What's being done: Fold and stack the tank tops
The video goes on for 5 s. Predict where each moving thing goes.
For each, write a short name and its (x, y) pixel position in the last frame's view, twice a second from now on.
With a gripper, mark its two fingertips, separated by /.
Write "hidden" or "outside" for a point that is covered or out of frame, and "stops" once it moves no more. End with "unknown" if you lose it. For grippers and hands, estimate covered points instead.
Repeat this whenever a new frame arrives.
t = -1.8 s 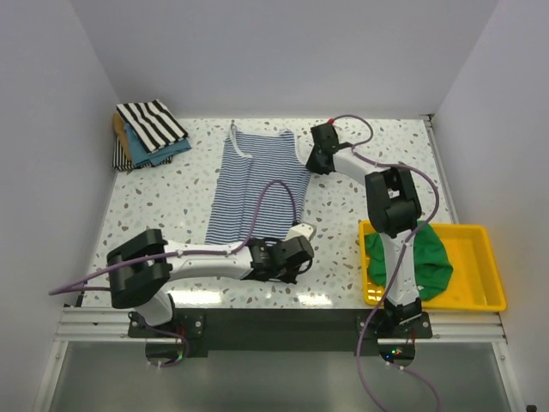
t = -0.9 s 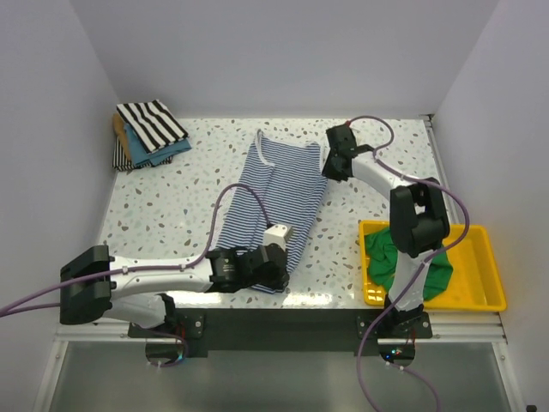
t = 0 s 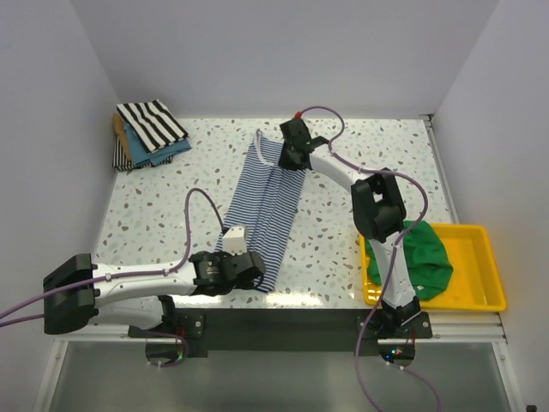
blue and white striped tank top: (261, 215) (259, 215) (259, 215) (259, 215) (259, 215) (259, 215) (267, 204) (271, 199) stops
robot's left gripper: (247, 275)/(247, 275) (241, 278)/(241, 278) (236, 276)/(246, 275) (216, 231)/(228, 227) (208, 248)/(222, 244) (217, 247)/(230, 243) (220, 251)/(233, 247) (228, 250)/(242, 247) (229, 258)/(240, 256) (233, 256)/(240, 254) (236, 256)/(240, 255)
robot's right gripper: (283, 166)/(283, 166) (275, 168)/(275, 168) (269, 167)/(279, 169) (282, 174)/(293, 176) (293, 204)/(304, 205) (298, 176)/(308, 177) (301, 156)/(309, 156) (305, 150)/(324, 151) (302, 197)/(322, 198) (298, 253)/(315, 254) (290, 261)/(303, 263)

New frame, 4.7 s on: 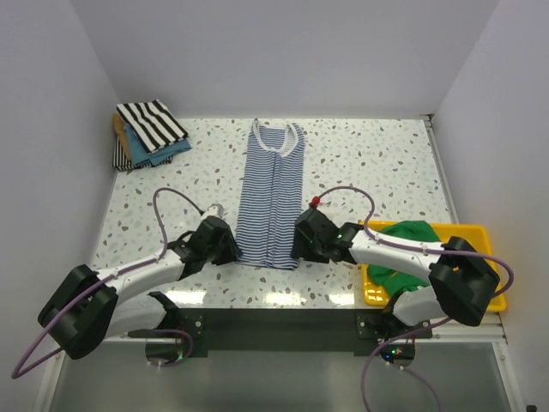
blue and white striped tank top: (271, 199) (272, 206) (273, 214) (270, 229) (269, 215) (270, 199) (269, 192) stops
robot's left gripper: (235, 256)/(241, 254) (239, 258)/(242, 257) (254, 277)/(254, 277) (242, 299)/(242, 299) (245, 264)/(245, 264) (240, 219)/(240, 219) (244, 191)/(244, 191) (243, 179)/(251, 177) (239, 178)/(248, 174) (252, 196)/(253, 196) (254, 175)/(255, 174)
robot's right gripper: (292, 255)/(308, 257) (289, 265)/(299, 266) (296, 279)/(297, 279) (302, 297)/(303, 296) (300, 263)/(302, 263) (294, 214)/(295, 214) (293, 188)/(294, 188) (287, 180)/(296, 181) (287, 181)/(299, 182) (280, 190)/(287, 190) (277, 175)/(284, 175)

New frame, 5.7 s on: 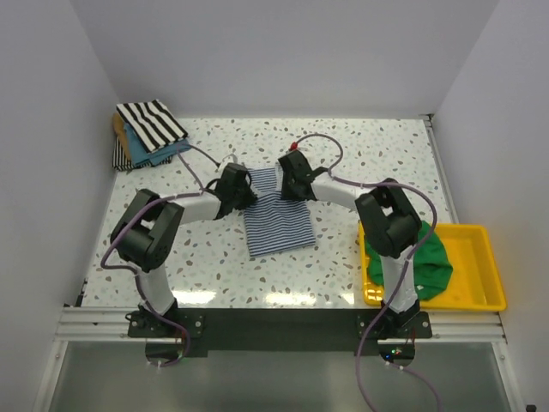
blue and white striped tank top: (275, 210) (275, 226) (275, 233) (275, 233) (275, 233) (275, 233) (275, 233) (273, 234) (271, 238) stops
robot's left gripper: (255, 199)/(256, 199) (241, 207)/(249, 204) (230, 237)/(239, 234) (232, 257)/(242, 254) (233, 281)/(244, 278) (240, 283)/(249, 279) (246, 281)/(247, 280) (238, 281)/(238, 281) (241, 287)/(241, 287) stops
robot's right gripper: (285, 196)/(290, 197) (291, 215)/(302, 216) (306, 231)/(316, 232) (306, 267)/(315, 268) (306, 278)/(316, 279) (305, 278)/(313, 279) (308, 277)/(310, 278) (312, 280)/(312, 280) (303, 284)/(313, 285) (302, 283)/(312, 284) (298, 278)/(308, 279)

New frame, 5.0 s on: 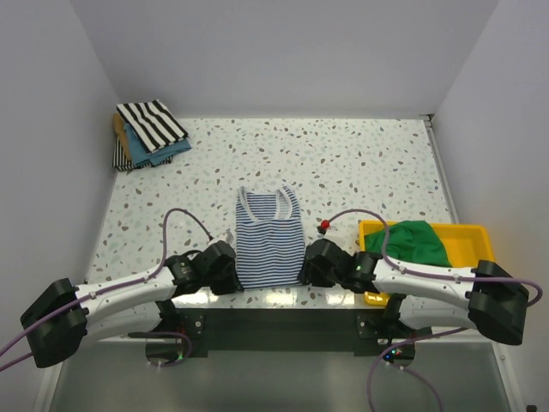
blue and white striped tank top: (270, 239) (270, 240) (270, 241) (269, 243) (270, 251) (269, 249) (271, 215) (279, 185) (280, 182) (282, 185) (284, 206)
robot's left gripper: (242, 289)/(242, 289) (237, 289)/(239, 289) (230, 287)/(240, 285) (238, 284)/(238, 284) (233, 290)/(233, 290) (241, 267)/(241, 267) (243, 188)/(243, 188) (269, 148)/(280, 144) (255, 154)/(262, 150) (254, 172)/(260, 168) (252, 178)/(258, 174)
robot's right gripper: (298, 278)/(308, 279) (301, 281)/(303, 282) (302, 282)/(302, 282) (301, 282)/(301, 282) (299, 292)/(299, 292) (293, 278)/(293, 278) (305, 201)/(305, 201) (322, 175)/(330, 178) (312, 168)/(323, 172) (318, 175)/(318, 175) (321, 221)/(321, 221)

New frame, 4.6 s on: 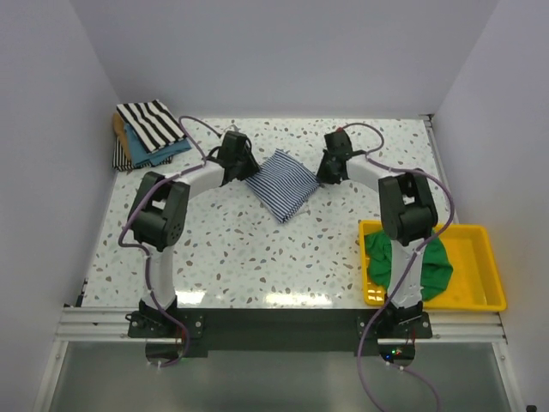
blue and white striped tank top: (282, 185) (285, 209) (281, 223) (283, 224) (287, 226) (287, 226) (287, 226) (287, 226) (288, 226) (288, 226) (285, 222)
robot's left gripper: (254, 172)/(260, 168) (250, 180)/(258, 176) (248, 183)/(253, 182) (251, 237)/(252, 237) (257, 239)/(261, 238) (241, 217)/(256, 214) (244, 230)/(261, 227) (255, 222)/(270, 220) (258, 223)/(272, 222) (255, 227)/(271, 225) (261, 227)/(273, 226)
robot's right gripper: (319, 181)/(319, 181) (315, 228)/(315, 228) (307, 239)/(317, 243) (310, 206)/(314, 208) (314, 205)/(320, 207) (284, 212)/(290, 213) (271, 217)/(273, 218) (272, 219)/(275, 220) (281, 193)/(290, 196) (309, 244)/(316, 246) (306, 239)/(311, 240)

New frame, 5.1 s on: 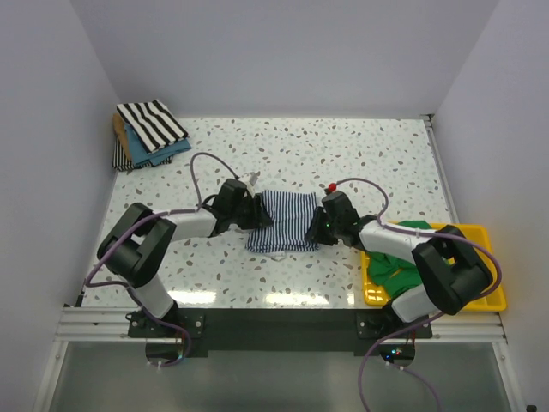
blue and white striped tank top: (285, 221) (268, 202) (233, 157) (209, 132) (181, 125) (160, 120) (153, 119) (149, 121) (148, 121) (146, 123) (145, 124)
robot's left gripper: (262, 226)/(271, 225) (251, 207)/(253, 207) (215, 151)/(217, 151) (191, 117)/(193, 116) (166, 109)/(169, 108) (139, 114)/(141, 114) (129, 114)/(134, 111) (106, 114)/(119, 104) (130, 110)/(135, 106) (134, 140)/(140, 133) (144, 110)/(154, 100)
robot's right gripper: (305, 238)/(311, 239) (300, 234)/(315, 236) (292, 215)/(308, 217) (291, 219)/(306, 220) (289, 221)/(303, 222) (288, 221)/(303, 222) (288, 222)/(302, 223) (288, 224)/(302, 226) (287, 225)/(301, 226) (289, 228)/(303, 229) (301, 212)/(317, 214)

